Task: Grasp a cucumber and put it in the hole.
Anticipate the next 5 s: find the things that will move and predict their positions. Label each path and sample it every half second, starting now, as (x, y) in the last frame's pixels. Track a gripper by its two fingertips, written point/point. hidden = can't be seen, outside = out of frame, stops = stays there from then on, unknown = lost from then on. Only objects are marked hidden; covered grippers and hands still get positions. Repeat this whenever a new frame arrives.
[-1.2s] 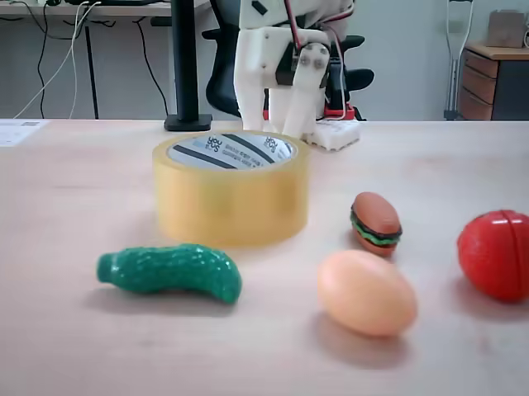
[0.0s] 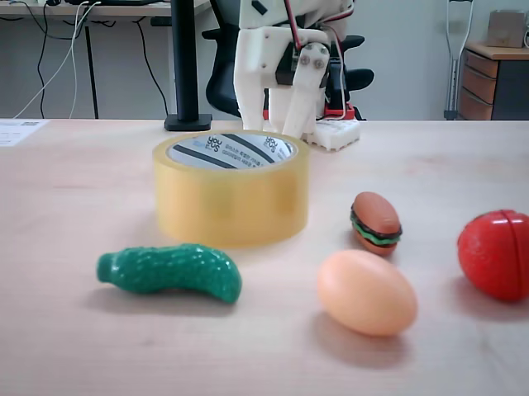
white robot gripper: (255, 155)/(283, 155) (255, 154)/(283, 154) (255, 153)/(283, 153) outside outside outside outside (191, 186)/(210, 186) (181, 213)/(213, 212) (172, 240)/(215, 238) (163, 265)/(213, 261)

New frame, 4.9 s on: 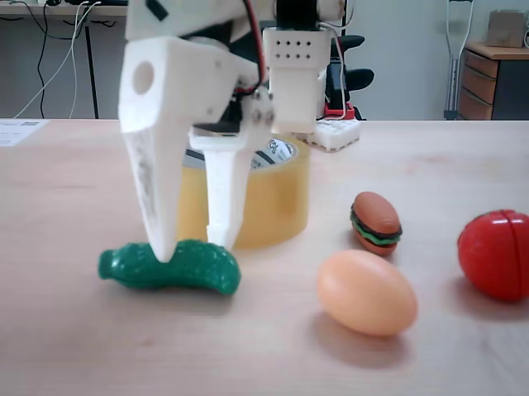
green toy cucumber: (171, 266) (171, 264) (169, 267) (166, 260) (161, 204) (168, 54) (201, 101) (233, 148) (245, 168) stops
white robot gripper: (164, 262)/(217, 259) (159, 276)/(204, 268) (158, 279)/(202, 269) (156, 271)/(200, 260) (151, 211)/(198, 203) (155, 59)/(199, 74) (179, 67)/(246, 76) (203, 74)/(294, 78) (216, 65)/(327, 67) (221, 45)/(351, 47) (231, 72)/(331, 74)

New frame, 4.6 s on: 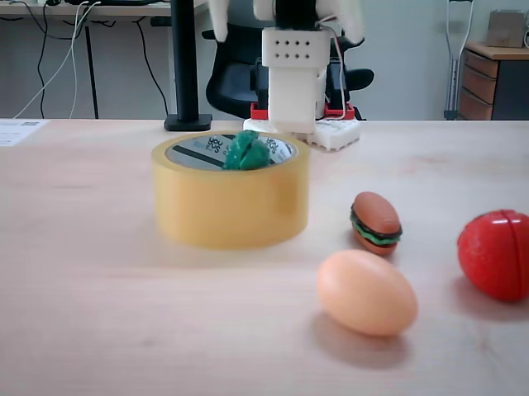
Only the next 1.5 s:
white robot gripper: (222, 41)/(356, 43) (234, 80)/(324, 81) (246, 119)/(293, 120) (253, 143)/(274, 143)

